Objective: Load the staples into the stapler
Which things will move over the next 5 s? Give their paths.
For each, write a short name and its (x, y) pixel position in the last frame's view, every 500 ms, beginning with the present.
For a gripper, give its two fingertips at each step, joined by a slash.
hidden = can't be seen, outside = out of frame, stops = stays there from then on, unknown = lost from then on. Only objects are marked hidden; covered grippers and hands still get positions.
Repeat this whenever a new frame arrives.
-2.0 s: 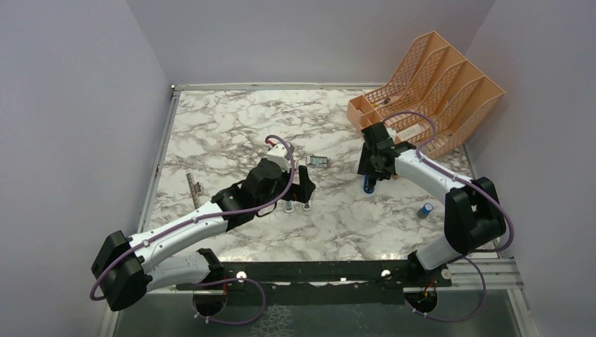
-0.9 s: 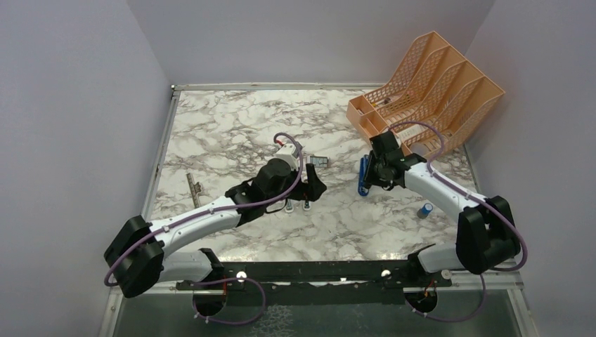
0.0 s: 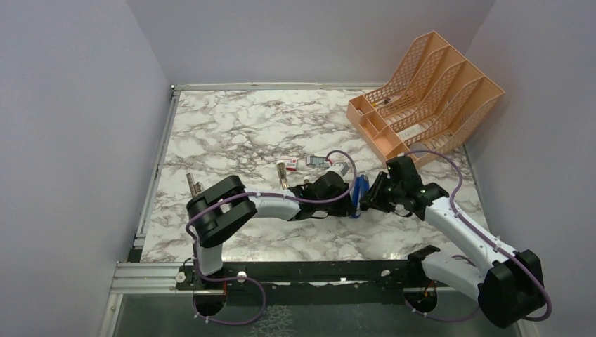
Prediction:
blue stapler: (359, 195) (360, 196) (362, 194) (366, 186) stops
robot's left gripper: (350, 210)/(355, 210) (353, 212)/(353, 212) (355, 211)/(355, 212) (356, 211)/(357, 211) (357, 213)/(357, 213) (356, 212)/(358, 213) (352, 213)/(357, 214) (340, 211)/(347, 212) (324, 174)/(342, 178) (263, 161)/(294, 162) (237, 159)/(270, 159)
robot's right gripper: (362, 201)/(368, 204) (364, 200)/(370, 203) (377, 178)/(384, 180) (380, 147)/(387, 150) (373, 144)/(382, 147) (366, 160)/(377, 163) (367, 159)/(377, 162) (368, 153)/(380, 156) (374, 144)/(384, 146) (355, 145)/(365, 146) (319, 147)/(330, 146)

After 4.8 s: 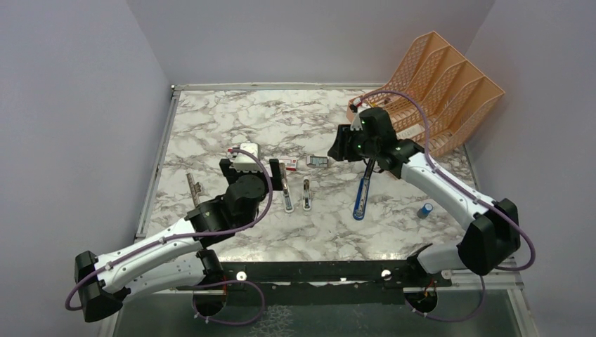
small tray of staples: (318, 161) (318, 161) (318, 161) (318, 161) (324, 170) (327, 177) stops
robot's left gripper: (245, 163)/(276, 164) (229, 152)/(263, 152) (234, 155)/(267, 156) (235, 158)/(268, 159) stops
robot's right gripper: (329, 153)/(339, 152) (316, 134)/(323, 134) (312, 143)/(322, 143) (312, 152)/(320, 151) (317, 164)/(328, 162) (322, 167)/(331, 165) (322, 169)/(322, 169) (321, 176)/(322, 175) stops

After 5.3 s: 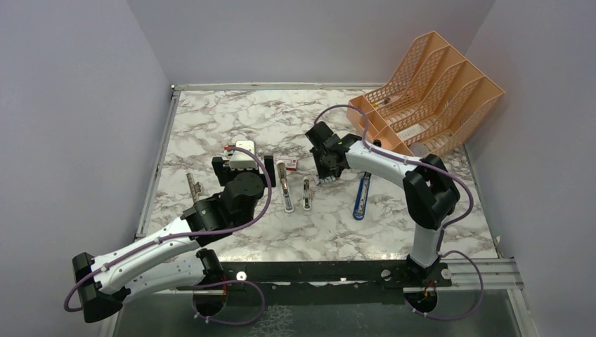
robot's right gripper: (321, 176)/(325, 176) (334, 202)/(338, 201) (331, 204)/(338, 202) (331, 202)/(336, 201) (330, 203)/(336, 202) (333, 202)/(335, 201) (344, 185)/(347, 185) (366, 183)/(369, 184) (368, 182)/(372, 184) (365, 185)/(369, 186) (365, 187)/(368, 188)

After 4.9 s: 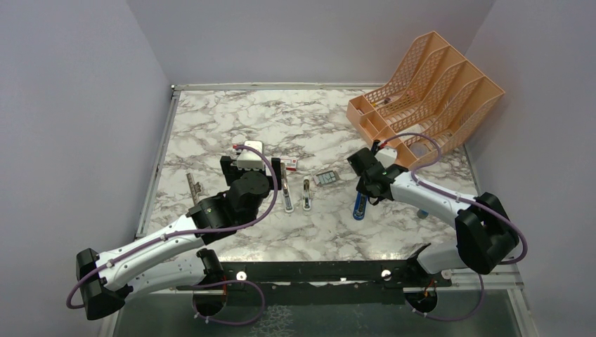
robot's right gripper: (365, 187)/(368, 188) (365, 187)/(368, 189) (363, 188)/(368, 190) (352, 175)/(356, 176) (328, 176)/(332, 176) (325, 177)/(331, 176) (323, 178)/(329, 177) stops

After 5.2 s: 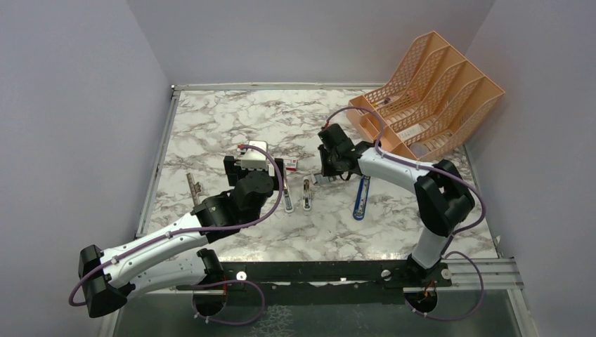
robot's left gripper: (244, 163)/(276, 165) (244, 163)/(276, 165) (244, 163)/(276, 165) (243, 163)/(275, 165) (243, 163)/(275, 164) (243, 163)/(274, 164) (239, 162)/(271, 162) (229, 161)/(261, 158) stops
robot's right gripper: (323, 173)/(327, 172) (326, 197)/(329, 197) (326, 202)/(332, 201) (327, 203)/(332, 202) (328, 202)/(331, 202) (328, 201)/(331, 201) (313, 201)/(317, 201) (304, 196)/(308, 196) stops

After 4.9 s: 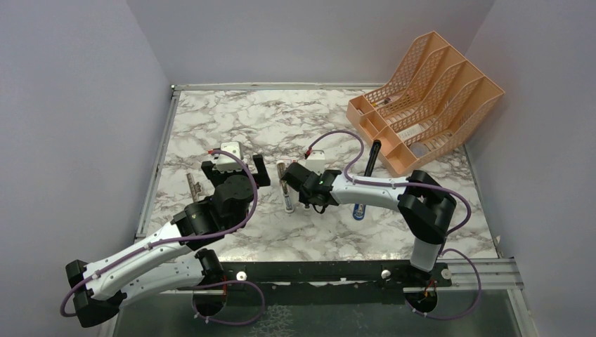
robot's right gripper: (306, 194)/(310, 194) (306, 193)/(309, 193) (305, 194)/(309, 194) (306, 195)/(309, 195) (306, 197)/(309, 197) (305, 198)/(309, 198) (305, 191)/(312, 191) (333, 170)/(336, 170) (332, 175)/(334, 174) (329, 171)/(331, 171) (327, 171)/(331, 170)

